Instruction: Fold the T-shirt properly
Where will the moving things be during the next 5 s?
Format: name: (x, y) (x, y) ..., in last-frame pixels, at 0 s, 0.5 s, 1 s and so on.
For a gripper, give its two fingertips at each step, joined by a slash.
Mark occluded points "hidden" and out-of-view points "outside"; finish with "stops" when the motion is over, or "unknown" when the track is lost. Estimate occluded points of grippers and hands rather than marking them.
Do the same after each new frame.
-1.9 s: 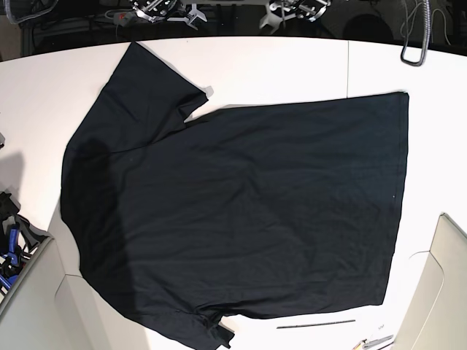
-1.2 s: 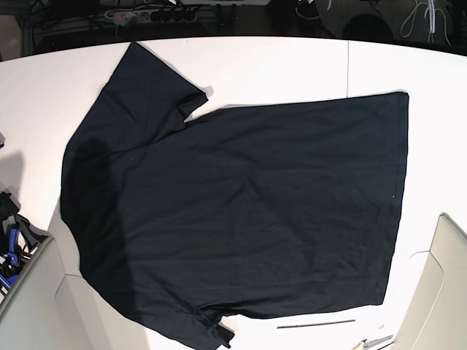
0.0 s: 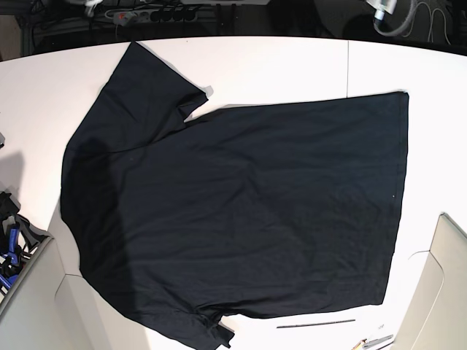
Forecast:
black T-shirt: (226, 204) (226, 204) (226, 204) (226, 204) (226, 204) (226, 204) (226, 204) (226, 204) (226, 204) (225, 202) (224, 187)
robot's left gripper: outside (379, 40)/(361, 33) (380, 67)/(362, 61) (401, 98)/(379, 93) (406, 105)/(386, 102) (404, 107)/(384, 105) (401, 110)/(381, 108) (397, 110)/(377, 109) (386, 111)/(385, 111) (392, 111)/(391, 111) (407, 100)/(406, 99)
robot's right gripper: outside (76, 71)/(68, 76) (56, 79)/(31, 86) (98, 62)/(74, 66) (110, 66)/(86, 68) (134, 81)/(113, 82) (136, 82)/(114, 82) (137, 80)/(116, 80) (127, 77)/(126, 77) (115, 76)/(114, 77) (101, 60)/(101, 60)

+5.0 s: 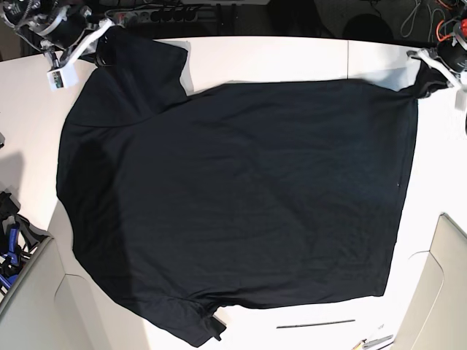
black T-shirt: (224, 187) (223, 195) (225, 216) (228, 219) (231, 223) stops
robot's left gripper: (407, 100)/(406, 99) (423, 137)/(422, 137) (412, 168)/(411, 168) (407, 177)/(406, 177) (403, 177)/(402, 177) (402, 171)/(402, 171) (402, 167)/(395, 166) (412, 162)/(398, 163) (427, 157)/(409, 161) (408, 144)/(391, 151) (396, 141)/(379, 147)
robot's right gripper: (101, 60)/(101, 60) (59, 111)/(59, 112) (69, 168)/(69, 168) (96, 204)/(95, 204) (98, 234)/(98, 234) (112, 233)/(111, 233) (123, 209)/(113, 209) (74, 199)/(65, 196) (30, 173)/(15, 164) (43, 164)/(32, 152) (61, 183)/(51, 171)

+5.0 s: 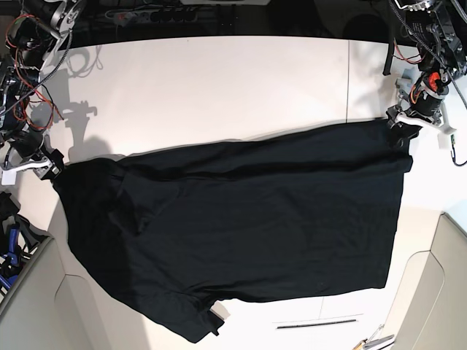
black T-shirt: (231, 223) (233, 223) (229, 197) (225, 171) (226, 161) stops
robot's left gripper: (396, 141)/(379, 147) (396, 150)/(395, 150) (404, 131)/(403, 131) (391, 99)/(389, 99) (399, 84)/(398, 84) (401, 79)/(389, 78) (450, 89)/(438, 91) outside/(452, 146) (432, 193)/(412, 194) (407, 212)/(388, 216) (387, 215)/(370, 220)
robot's right gripper: (61, 183)/(51, 171) (76, 177)/(75, 176) (69, 133)/(69, 133) (55, 95)/(54, 94) (55, 83)/(54, 82) (55, 84)/(47, 79) (8, 113)/outside (1, 193)/outside (46, 223)/(33, 215) (55, 210)/(43, 201) (76, 215)/(65, 207)

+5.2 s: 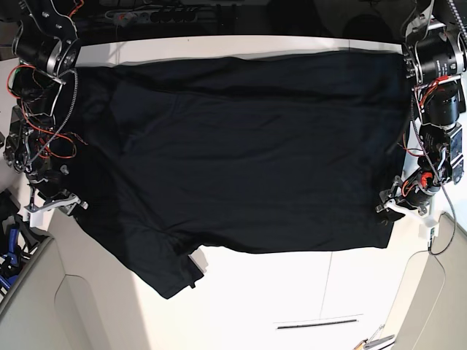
black T-shirt: (226, 157) (226, 157) (225, 151) (224, 142) (220, 132) (219, 129) (219, 129) (219, 129) (220, 129) (219, 121) (219, 108)
robot's left gripper: (382, 216)/(364, 221) (369, 218)/(367, 218) (376, 227)/(375, 227) (391, 210)/(390, 210) (378, 174)/(377, 174) (366, 165)/(365, 165) (366, 166)/(365, 166) (366, 166)/(365, 166) (366, 166)/(365, 166) (369, 153)/(367, 152) (371, 138)/(370, 137)
robot's right gripper: (82, 217)/(70, 209) (80, 211)/(79, 211) (77, 219)/(76, 219) (52, 206)/(51, 206) (45, 153)/(44, 153) (29, 212)/(17, 202) (86, 216)/(69, 213) (103, 211)/(87, 207) (121, 207)/(120, 206) (95, 193)/(94, 193) (71, 157)/(71, 157)

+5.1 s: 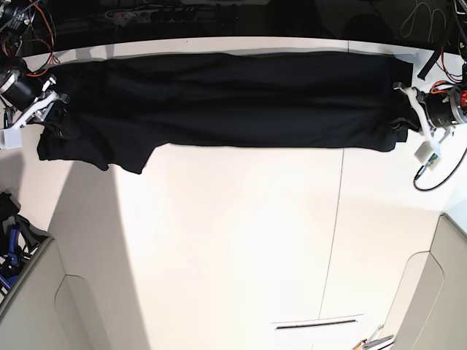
black T-shirt: (219, 104) (220, 96) (220, 95) (220, 96) (220, 96) (220, 96) (220, 96) (220, 96) (220, 97) (221, 100) (233, 109)
robot's left gripper: (379, 127)/(378, 126) (386, 115)/(383, 112) (406, 128)/(399, 123) (419, 112)/(402, 109) (428, 114)/(406, 113) (413, 108)/(392, 106) (412, 105)/(388, 102) (402, 100)/(381, 98) (386, 98)/(372, 96) (382, 106)/(380, 105) (390, 128)/(387, 128)
robot's right gripper: (68, 139)/(68, 139) (73, 107)/(73, 107) (50, 114)/(36, 110) (40, 131)/(32, 128) (93, 117)/(93, 117) (96, 112)/(96, 112) (96, 112)/(96, 112) (98, 113)/(98, 113) (98, 113)/(98, 113) (104, 115)/(104, 114) (97, 120)/(92, 118)

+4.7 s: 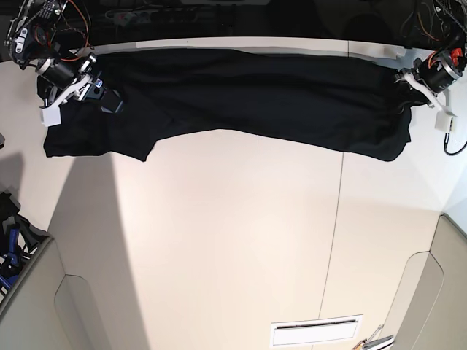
black T-shirt: (222, 102) (240, 114) (220, 111) (199, 109) (192, 107) (193, 106) (194, 106) (195, 106) (181, 111) (168, 124) (190, 130)
robot's left gripper: (384, 115)/(381, 114) (404, 141)/(401, 141) (362, 157)/(359, 155) (240, 113)/(237, 110) (219, 112)/(199, 90) (159, 84)/(143, 58) (207, 131)/(186, 105) (290, 159)/(264, 142) (319, 146)/(294, 130) (317, 111)/(296, 102) (277, 111)/(257, 98)
robot's right gripper: (110, 112)/(109, 112) (84, 126)/(78, 124) (79, 129)/(73, 128) (73, 128)/(66, 126) (45, 128)/(30, 122) (76, 112)/(64, 105) (90, 113)/(77, 107) (104, 110)/(96, 108) (75, 124)/(74, 123) (51, 156)/(50, 156) (157, 175)/(155, 176)

